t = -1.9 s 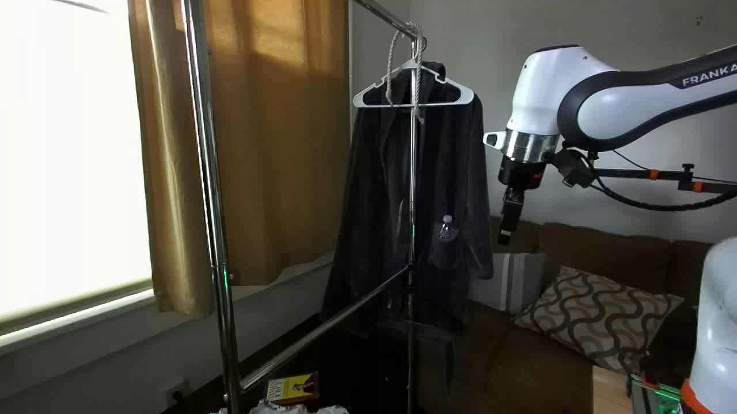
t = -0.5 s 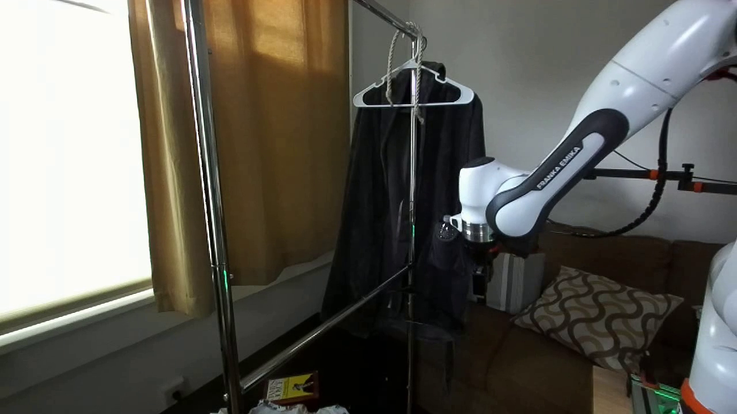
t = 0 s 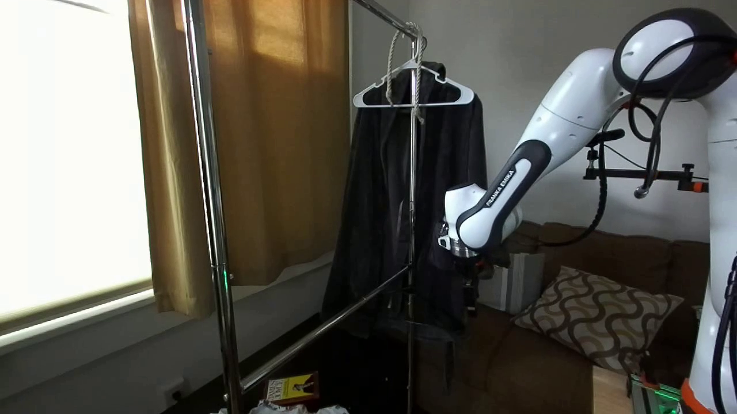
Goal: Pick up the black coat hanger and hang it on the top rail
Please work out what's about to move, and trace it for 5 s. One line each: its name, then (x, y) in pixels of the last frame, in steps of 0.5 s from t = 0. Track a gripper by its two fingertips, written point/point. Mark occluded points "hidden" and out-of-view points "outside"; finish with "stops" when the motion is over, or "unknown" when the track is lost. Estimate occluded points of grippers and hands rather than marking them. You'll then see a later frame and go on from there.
gripper: (474, 298)/(473, 315) (474, 297)/(472, 315) (455, 290)/(450, 305) (421, 290)/(420, 304) (435, 311)/(436, 324) (441, 306)/(440, 320) (437, 304)/(432, 316) (423, 312)/(419, 319) (418, 317)/(418, 317) (421, 310)/(421, 310) (420, 294)/(420, 294)

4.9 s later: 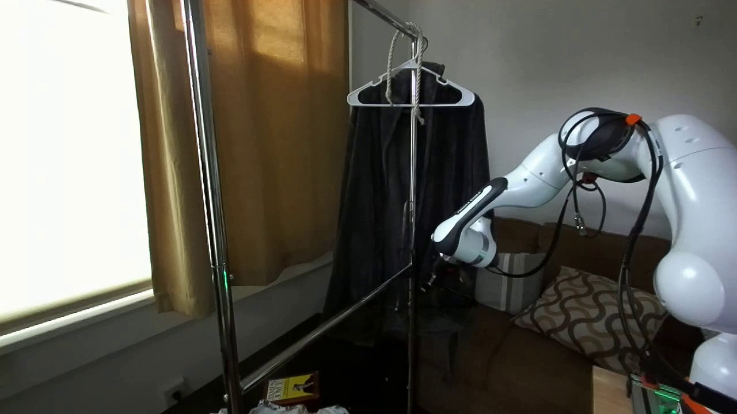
black coat hanger: (419, 300) (423, 307) (427, 309) (429, 286) (424, 231) (408, 194) (384, 171) (352, 135) (350, 99) (349, 62) (346, 47)
gripper: (419, 295)/(419, 295) (421, 299)/(421, 300) (428, 321)/(428, 321) (444, 294)/(444, 294) (433, 225)/(433, 225) (426, 210)/(427, 210) (392, 180)/(392, 180) (357, 146)/(357, 146) (354, 141)/(355, 141) (349, 72)/(349, 72) (344, 57)/(344, 57)

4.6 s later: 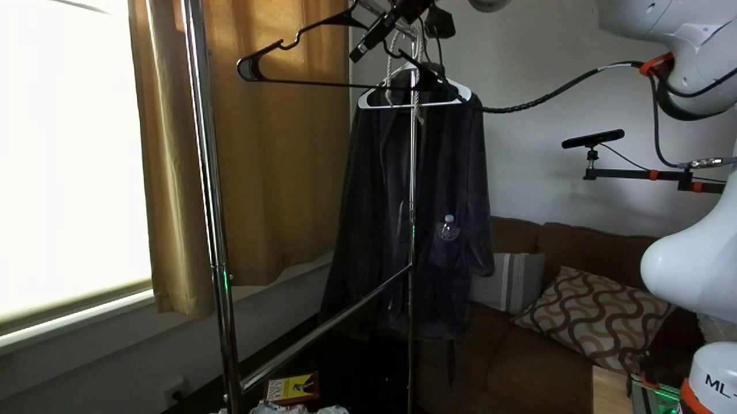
black coat hanger: (349, 55) (345, 45) (342, 35) (339, 26) (339, 36) (339, 46) (338, 51) (340, 52) (336, 57) (329, 57) (324, 53)
gripper: (350, 64)/(350, 64) (343, 56)/(343, 56) (344, 37)/(344, 37) (345, 32)/(345, 32) (343, 42)/(343, 41) (347, 46)/(345, 45) (352, 47)/(339, 39) (368, 45)/(352, 32) (371, 60)/(356, 39) (394, 125)/(378, 114) (405, 177)/(384, 171)

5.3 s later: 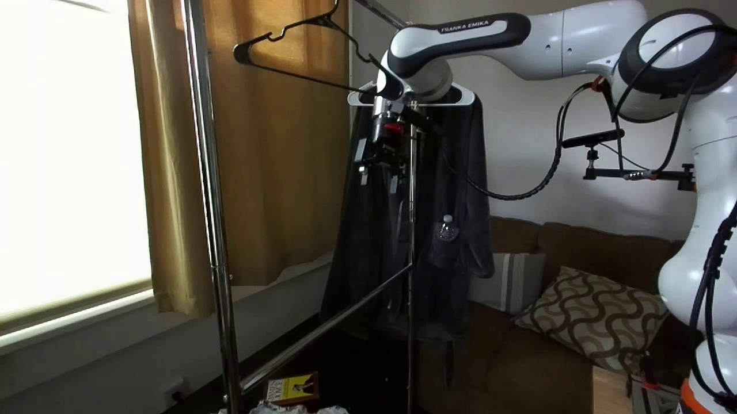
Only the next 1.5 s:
black coat hanger: (321, 52) (309, 51) (320, 54) (343, 51)
gripper: (393, 195)/(367, 188) (391, 221)/(363, 223) (399, 241)/(372, 251) (376, 244)/(347, 248)

